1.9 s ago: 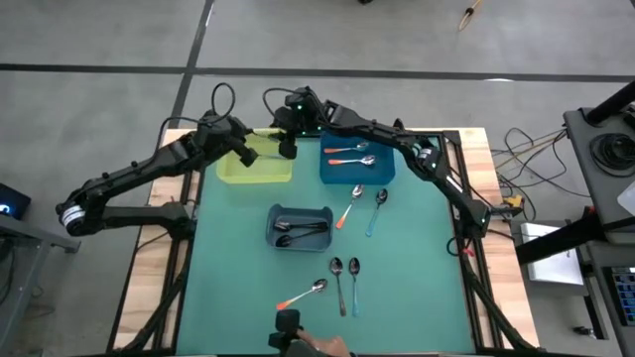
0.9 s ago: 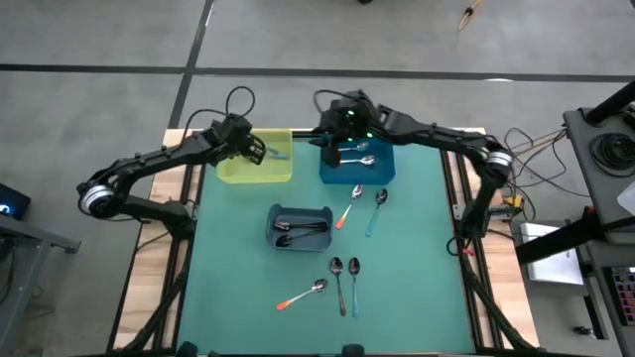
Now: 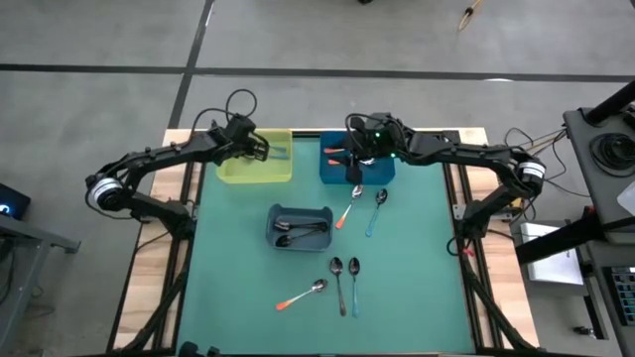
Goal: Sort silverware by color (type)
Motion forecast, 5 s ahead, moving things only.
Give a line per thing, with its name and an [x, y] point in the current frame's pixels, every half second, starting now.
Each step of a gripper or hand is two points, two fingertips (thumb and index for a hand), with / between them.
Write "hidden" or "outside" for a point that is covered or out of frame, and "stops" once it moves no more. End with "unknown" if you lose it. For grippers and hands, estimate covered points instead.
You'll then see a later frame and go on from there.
blue-handled spoon: [266, 148] [272, 162] [273, 162] [273, 162] [273, 162] hidden hidden [273, 162] stops
robot's left gripper: [250, 142]/[251, 142] [248, 139]/[251, 140] [262, 151]/[265, 153] [272, 158]/[274, 160] [282, 143]/[284, 146] [290, 142]/[291, 144] [322, 167]/[323, 170] [339, 180]/[340, 183] [347, 190]/[348, 193] [346, 193]/[348, 196] [349, 195]/[355, 202]
robot's right gripper: [329, 157]/[329, 149] [329, 157]/[330, 149] [329, 157]/[330, 149] [332, 161]/[333, 154] [332, 169]/[336, 164] [351, 190]/[353, 183] [348, 172]/[350, 164] [362, 167]/[364, 158] [381, 179]/[382, 170] [387, 180]/[387, 171] [387, 181]/[387, 172]

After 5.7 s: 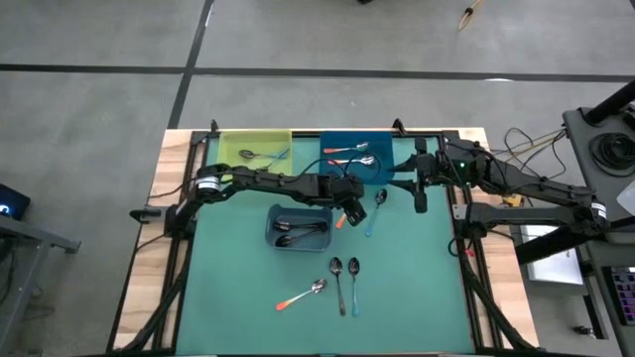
robot's left gripper: [352, 195]/[358, 203] [353, 196]/[358, 205] [350, 199]/[355, 208] [349, 198]/[353, 205] [348, 198]/[352, 206] [348, 199]/[352, 206] [350, 202]/[352, 205] [355, 202]/[355, 202] [357, 200]/[357, 200] [351, 183]/[351, 183] [352, 153]/[352, 153]

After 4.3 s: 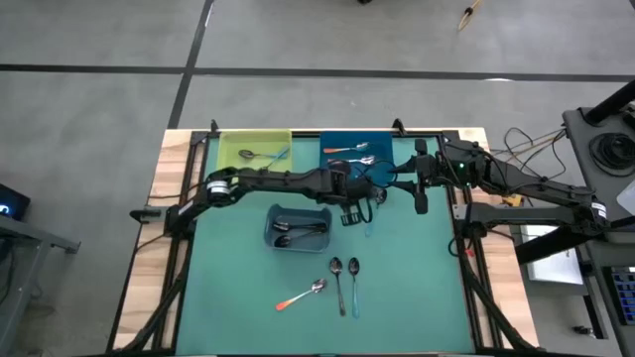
orange-handled spoon: hidden hidden [355, 141] [355, 142] [356, 143] [356, 144] [355, 147] [352, 151] [350, 155] [351, 158] [351, 161]
human hand: outside outside [328, 355]/[334, 345] [328, 354]/[335, 344] [327, 353]/[335, 342] [327, 352]/[335, 340] [324, 353]/[332, 342] [320, 355]/[327, 348] [316, 355]/[323, 352] outside outside
robot's left gripper: [353, 193]/[353, 193] [349, 164]/[349, 164] [351, 142]/[351, 142] [360, 137]/[360, 137] [357, 136]/[357, 136] [356, 141]/[356, 141] [355, 144]/[355, 144] [354, 146]/[354, 146] [351, 156]/[351, 156] stops

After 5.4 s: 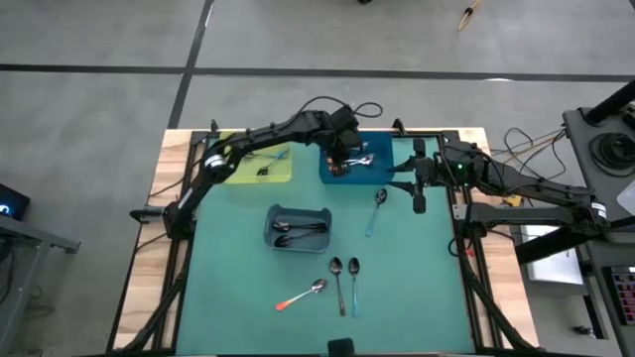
robot's left gripper: [347, 157]/[348, 158] [339, 173]/[339, 173] [324, 181]/[324, 181] [304, 175]/[304, 175] [293, 157]/[294, 157] [289, 144]/[289, 144] stops
robot's right gripper: [385, 182]/[385, 173] [385, 175]/[386, 166] [375, 179]/[377, 173] [369, 205]/[374, 202] [373, 208]/[379, 207] [371, 210]/[379, 208] [376, 207]/[382, 204] [372, 209]/[381, 207] [371, 211]/[378, 209] [374, 213]/[380, 211] [377, 214]/[378, 214]

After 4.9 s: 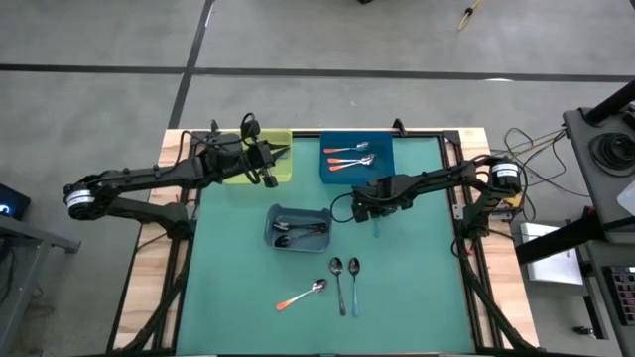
blue-handled spoon: [376, 212] [376, 213] [357, 201] [338, 185] [336, 169] [341, 158] [343, 157] [342, 157] [342, 157] [341, 156] [334, 150]
robot's left gripper: [289, 146]/[289, 146] [289, 146]/[289, 146] [290, 147]/[290, 147] [297, 160]/[297, 161] [312, 173]/[312, 173] [313, 156]/[313, 156] [322, 143]/[330, 154] [326, 139]/[334, 151] [330, 136]/[336, 142] [330, 136]/[330, 137] [329, 136]/[329, 136]
robot's right gripper: [376, 214]/[379, 213] [378, 217]/[378, 217] [360, 206]/[360, 205] [325, 183]/[325, 183] [327, 161]/[328, 161] [333, 148]/[333, 148] [333, 148]/[333, 147] [333, 149]/[333, 149] stops

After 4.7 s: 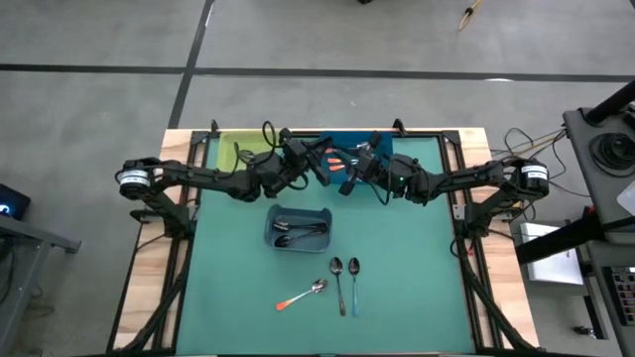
blue-handled spoon: [341, 156] [329, 146] [291, 127] [280, 130] [269, 133] [262, 136] [265, 136] [265, 137] [265, 138] [265, 141] [266, 144]
robot's left gripper: [330, 136]/[330, 136] [322, 131]/[322, 131] [285, 116]/[285, 116] [251, 115]/[251, 115] [246, 122]/[246, 122] [248, 126]/[248, 126] [251, 125]/[251, 125] [251, 127]/[251, 127] stops
robot's right gripper: [332, 150]/[333, 148] [334, 150]/[339, 142] [342, 147]/[347, 139] [346, 132]/[350, 125] [350, 114]/[354, 109] stops

